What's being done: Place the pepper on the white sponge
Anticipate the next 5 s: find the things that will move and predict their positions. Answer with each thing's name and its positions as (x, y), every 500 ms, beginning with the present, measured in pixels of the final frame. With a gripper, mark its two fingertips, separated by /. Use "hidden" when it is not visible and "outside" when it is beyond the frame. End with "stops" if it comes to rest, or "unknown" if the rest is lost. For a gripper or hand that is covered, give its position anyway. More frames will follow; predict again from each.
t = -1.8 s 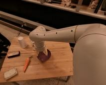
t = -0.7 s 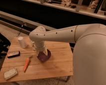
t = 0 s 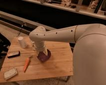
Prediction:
robot's right gripper: (37, 56)/(48, 55) (37, 56)/(48, 55) (37, 56)/(48, 55) (35, 57)/(45, 55) (25, 65)/(35, 58) (18, 66)/(29, 60) (16, 67)/(28, 63) (16, 67)/(28, 64) (16, 67)/(28, 64) (17, 65)/(29, 62) (20, 63)/(31, 60)

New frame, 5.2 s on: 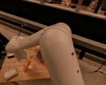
orange toy carrot: (27, 64) (27, 64) (27, 64) (26, 64) (23, 64) (18, 64) (15, 66) (12, 69) (10, 71) (9, 72) (10, 72)
robot's right gripper: (20, 63)/(31, 60) (21, 63)/(31, 60) (23, 63)/(32, 61) (25, 63)/(28, 62) (23, 63)/(24, 62) (18, 63)/(19, 63) (14, 65)/(15, 65) (11, 69)/(12, 68) (9, 72)/(10, 71) (7, 74)/(12, 70) (4, 76)/(14, 68)

